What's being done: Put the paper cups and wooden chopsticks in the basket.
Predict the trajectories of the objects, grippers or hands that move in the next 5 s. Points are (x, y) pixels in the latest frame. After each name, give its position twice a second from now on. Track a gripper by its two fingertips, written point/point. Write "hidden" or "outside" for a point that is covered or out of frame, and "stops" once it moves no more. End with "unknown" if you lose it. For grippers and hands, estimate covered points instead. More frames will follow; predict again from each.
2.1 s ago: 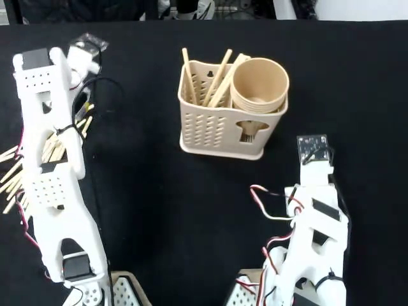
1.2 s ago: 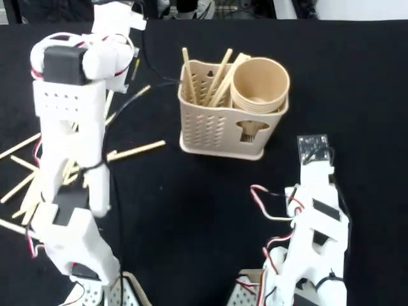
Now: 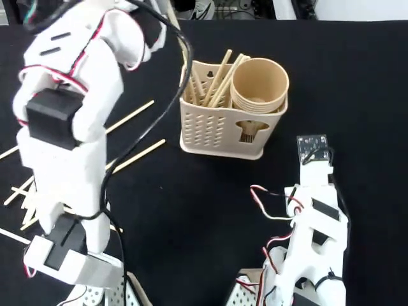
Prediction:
wooden chopstick: (183, 46) (199, 67) (198, 85) (197, 96) stops
left gripper: (163, 3)/(171, 3) (181, 0)/(190, 0) (178, 37)/(191, 38) (165, 74)/(182, 76) (137, 112)/(157, 116) (110, 149)/(131, 155) (101, 166)/(122, 173) (108, 163)/(119, 169) (120, 156)/(130, 161) (125, 158)/(136, 164) (129, 158)/(138, 164)

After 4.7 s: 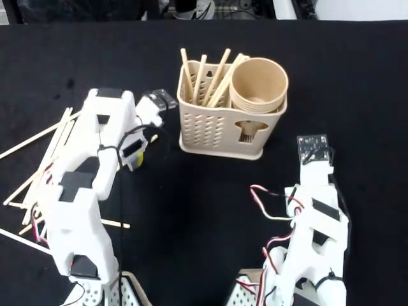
beige plastic basket: (230, 112) (230, 112) (231, 112) (231, 112) (231, 112) (231, 112) (231, 112) (229, 115) (226, 113) (207, 118) (207, 182)
stack of paper cups: (258, 93) (258, 93) (259, 93) (258, 93) (258, 93) (258, 93) (258, 93) (256, 99) (251, 96) (223, 104) (210, 221)
wooden chopstick: (197, 96) (197, 96) (196, 96) (194, 96) (194, 96) (194, 96) (195, 96) (198, 101) (200, 101) (192, 106) (174, 211)
wooden chopstick: (115, 169) (119, 171) (116, 158) (119, 115) (129, 58) (148, 40) (173, 43) (194, 45) (189, 96) (171, 106) (158, 201)
wooden chopstick: (191, 89) (191, 89) (193, 89) (191, 89) (191, 89) (191, 89) hidden hidden (188, 96) (172, 105) (157, 202)
wooden chopstick: (211, 89) (211, 89) (212, 89) (212, 91) (212, 91) (212, 91) (212, 91) (212, 96) (211, 94) (196, 103) (172, 211)
wooden chopstick: (218, 92) (218, 92) (218, 92) (218, 92) (218, 92) (218, 92) (218, 92) (217, 98) (214, 94) (199, 104) (180, 214)
wooden chopstick: (221, 94) (221, 94) (221, 94) (221, 94) (221, 94) (221, 94) (221, 94) (220, 99) (218, 97) (203, 105) (183, 216)
left gripper: (126, 159)/(138, 167) (130, 157)/(138, 163) (131, 143)/(139, 149) (126, 97)/(134, 99) (118, 39)/(127, 37) (130, 16)/(138, 14) (162, 27)/(170, 26) (192, 43)/(200, 45) (174, 70)/(194, 72) (123, 85)/(144, 88) (157, 84)/(178, 88)

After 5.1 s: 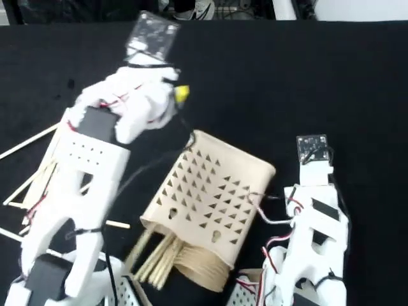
beige plastic basket: (208, 198) (208, 198) (208, 198) (208, 198) (208, 198) (208, 198) (210, 191) (220, 165) (223, 167) (208, 164) (194, 162)
stack of paper cups: (208, 250) (208, 249) (208, 249) (208, 249) (208, 249) (208, 249) (212, 241) (224, 211) (225, 206) (224, 192) (224, 178)
wooden chopstick: (170, 237) (169, 245) (169, 245) (169, 245) (169, 245) (169, 245) (171, 242) (181, 229) (182, 224) (186, 210) (191, 197)
wooden chopstick: (156, 224) (163, 244) (163, 244) (163, 244) (163, 244) (163, 244) (164, 241) (168, 234) (168, 237) (171, 228) (173, 220)
wooden chopstick: (154, 226) (166, 251) (166, 251) (166, 251) (166, 251) (166, 251) (167, 249) (173, 239) (172, 229) (170, 224) (169, 219)
wooden chopstick: (167, 237) (171, 245) (171, 245) (171, 245) (171, 245) (171, 245) (172, 243) (178, 231) (178, 227) (178, 221) (177, 215)
wooden chopstick: (175, 242) (177, 244) (177, 244) (177, 244) (177, 244) (177, 244) (178, 241) (186, 226) (186, 220) (190, 207) (194, 194)
wooden chopstick: (179, 243) (182, 247) (182, 247) (182, 247) (182, 247) (182, 247) (184, 243) (190, 226) (191, 217) (195, 204) (200, 190)
left gripper: (168, 83)/(189, 88) (163, 91)/(184, 94) (106, 137)/(126, 141) (84, 184)/(105, 188) (102, 204)/(115, 221) (131, 207)/(134, 242) (158, 208)/(160, 244) (166, 187)/(168, 202) (172, 180)/(174, 191) (181, 153)/(184, 161) (189, 126)/(193, 131)
right gripper: (307, 194)/(319, 194) (307, 194)/(319, 194) (269, 209)/(279, 201) (270, 197)/(280, 188) (280, 165)/(293, 159) (284, 136)/(298, 133) (298, 125)/(312, 123) (301, 126)/(315, 124) (301, 127)/(315, 125) (300, 129)/(314, 127) (298, 132)/(312, 129)

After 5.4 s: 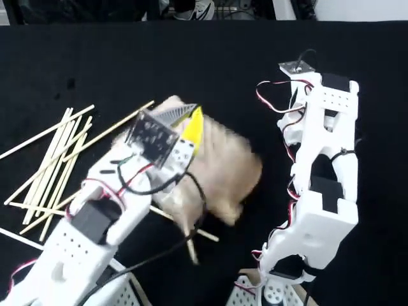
beige plastic basket: (182, 161) (181, 165) (181, 169) (187, 167) (193, 160) (193, 161) (193, 161) (193, 161) (193, 161) (184, 163) (180, 156)
stack of paper cups: (223, 167) (226, 174) (229, 182) (235, 177) (237, 176) (238, 178) (238, 178) (238, 178) (238, 178) (231, 180) (226, 183)
wooden chopstick: (194, 186) (197, 197) (200, 207) (207, 207) (207, 204) (207, 204) (207, 204) (207, 204) (207, 204) (200, 204) (194, 206)
wooden chopstick: (175, 214) (194, 228) (212, 242) (219, 237) (220, 237) (220, 237) (220, 237) (220, 237) (220, 237) (217, 238) (208, 236)
wooden chopstick: (167, 215) (163, 220) (159, 224) stops
wooden chopstick: (177, 210) (189, 222) (201, 233) (207, 231) (203, 226) (203, 226) (203, 226) (203, 226) (203, 226) (203, 226) (196, 225)
wooden chopstick: (198, 183) (202, 196) (206, 208) (210, 205) (212, 201) (212, 201) (212, 201) (212, 201) (212, 201) (206, 202) (198, 204)
wooden chopstick: (203, 180) (210, 195) (216, 211) (222, 207) (222, 203) (222, 204) (222, 204) (222, 204) (222, 204) (214, 204) (203, 206)
left gripper: (196, 105)/(201, 107) (200, 162)/(203, 171) (204, 220)/(205, 236) (220, 198)/(223, 212) (214, 194)/(215, 220) (215, 198)/(217, 222) (188, 156)/(201, 178) (126, 153)/(148, 165) (120, 150)/(143, 159) (123, 151)/(145, 159) (125, 150)/(147, 158)
right gripper: (296, 134)/(310, 131) (327, 142)/(340, 142) (357, 150)/(370, 152) (358, 152)/(371, 154) (359, 152)/(372, 154) (360, 153)/(373, 155) (370, 169)/(380, 171) (301, 206)/(309, 197) (260, 214)/(272, 194) (245, 203)/(258, 181) (239, 196)/(251, 177)

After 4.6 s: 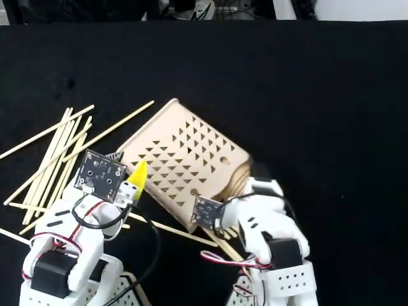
beige plastic basket: (182, 164) (180, 154) (184, 150) (191, 133) (200, 129) (204, 97) (217, 91) (222, 89) stops
stack of paper cups: (229, 180) (226, 183) (227, 189) (224, 183) (232, 161) (226, 103) (235, 86) (240, 79) stops
wooden chopstick: (198, 205) (193, 207) (192, 210) (187, 190) (183, 150) (185, 99) (202, 81) (209, 75) stops
wooden chopstick: (216, 238) (207, 235) (203, 235) (203, 235) (194, 224) (193, 224) (196, 221) stops
wooden chopstick: (203, 226) (194, 224) (189, 224) (188, 220) (187, 215) (158, 222) stops
wooden chopstick: (204, 202) (196, 204) (194, 208) (189, 186) (186, 149) (186, 97) (186, 70) (188, 59) stops
wooden chopstick: (212, 204) (201, 206) (196, 210) (194, 199) (191, 164) (203, 94) (217, 75) (224, 68) stops
left gripper: (124, 152)/(145, 159) (125, 150)/(147, 158) (126, 149)/(149, 157) (126, 149)/(149, 156) (127, 150)/(149, 157) (127, 150)/(149, 158) (129, 151)/(151, 159) (130, 152)/(152, 159) (128, 161)/(149, 167) (130, 175)/(150, 176) (135, 175)/(152, 173)
right gripper: (242, 201)/(256, 178) (238, 195)/(250, 176) (240, 193)/(249, 178) (245, 170)/(254, 158) (246, 140)/(256, 133) (247, 102)/(259, 99) (255, 87)/(268, 84) (282, 84)/(300, 79) (317, 110)/(338, 107) (327, 163)/(342, 164) (313, 190)/(325, 190)

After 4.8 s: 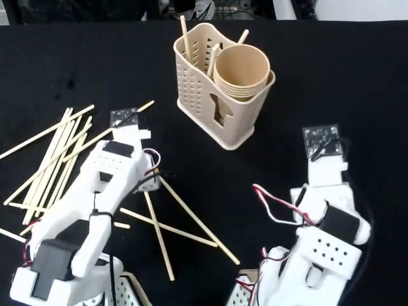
wooden chopstick: (156, 223) (156, 223) (148, 224) (120, 161) (112, 44) (151, 2) (168, 7) (166, 23) (171, 37) (201, 78) (203, 82)
wooden chopstick: (189, 59) (189, 59) (189, 59) (189, 59) (189, 59) (189, 59) (189, 59) (189, 59) (199, 56) (208, 54) (205, 54)
left gripper: (137, 175)/(157, 173) (133, 174)/(145, 173) (129, 169)/(136, 169) (109, 99)/(116, 98) (79, 3)/(88, 2) outside outside (142, 0)/(150, 0) (141, 0)/(153, 0) (142, 0)/(163, 0) (96, 27)/(114, 20)
right gripper: (316, 188)/(328, 188) (308, 194)/(320, 194) (304, 198)/(316, 198) (304, 198)/(316, 198) (304, 198)/(316, 198) (304, 198)/(316, 198) (304, 198)/(316, 198) (305, 197)/(316, 197) (303, 196)/(314, 196) stops

